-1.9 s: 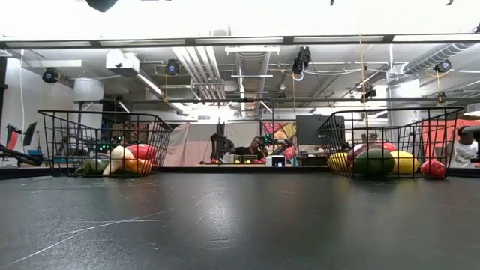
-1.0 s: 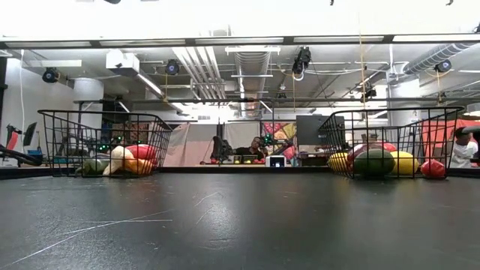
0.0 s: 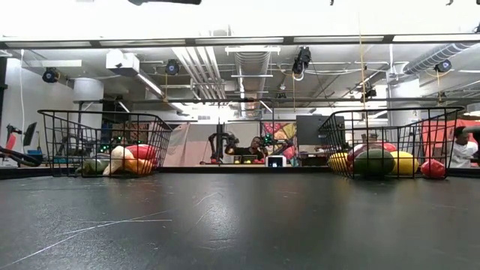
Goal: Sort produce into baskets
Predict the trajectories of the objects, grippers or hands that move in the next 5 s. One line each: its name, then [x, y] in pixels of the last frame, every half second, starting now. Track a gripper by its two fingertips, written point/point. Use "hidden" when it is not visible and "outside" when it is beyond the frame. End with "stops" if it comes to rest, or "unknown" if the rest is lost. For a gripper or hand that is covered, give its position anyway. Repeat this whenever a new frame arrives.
yellow bell pepper: hidden hidden hidden hidden hidden [207, 58] [176, 76] [145, 97] [143, 111] [136, 143] [131, 146]
right gripper: outside outside outside outside outside [201, 46]/[216, 61] [170, 68]/[185, 78] [139, 91]/[153, 96] [137, 97]/[152, 101] [142, 89]/[156, 94] [179, 43]/[187, 57]

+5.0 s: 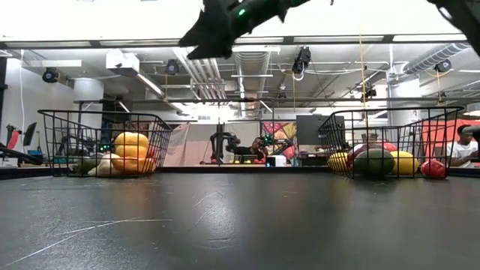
right gripper: [179, 43]/[187, 57] [207, 12]/[212, 30] [218, 0]/[220, 12] [217, 0]/[219, 8] [217, 0]/[219, 10] [217, 0]/[218, 13] [212, 0]/[215, 19] [211, 0]/[214, 24] [218, 1]/[223, 25] [236, 4]/[243, 26] outside

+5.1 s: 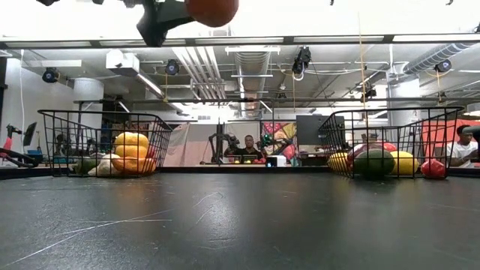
round orange fruit: [211, 6] [217, 0] hidden hidden hidden hidden hidden hidden [276, 9] [311, 44] [347, 78]
left gripper: [207, 14]/[204, 0] [211, 0]/[201, 0] outside outside outside outside outside outside [199, 47]/[198, 4] [193, 60]/[197, 27] [187, 72]/[196, 49]

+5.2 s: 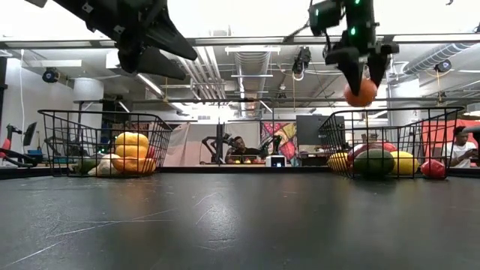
round orange fruit: [361, 92] [355, 119] [351, 126] [347, 135] [344, 142] stops
left gripper: [185, 77]/[196, 58] [185, 83]/[197, 71] [181, 89]/[195, 79] [181, 89]/[195, 79] [181, 89]/[195, 79] [182, 89]/[195, 78] [184, 89]/[196, 77] [167, 48]/[168, 31] [139, 25]/[127, 0] [121, 29]/[104, 0] [118, 43]/[115, 23]
right gripper: [356, 95]/[374, 91] [351, 121]/[369, 114] [347, 127]/[365, 121] [344, 128]/[361, 123] [338, 122]/[353, 119] [316, 88]/[327, 94] [294, 55]/[300, 70] [306, 34]/[305, 53] [339, 31]/[331, 51] [376, 18]/[357, 42] [395, 12]/[372, 35]

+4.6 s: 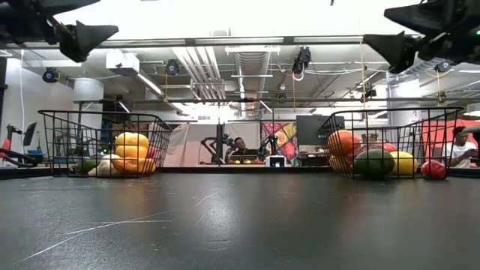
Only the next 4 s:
left gripper: [119, 29]/[101, 0] [118, 46]/[119, 29] [137, 72]/[124, 74] stops
right gripper: [384, 13]/[363, 39] [397, 11]/[374, 34] [393, 52]/[371, 64] [393, 54]/[371, 68] stops

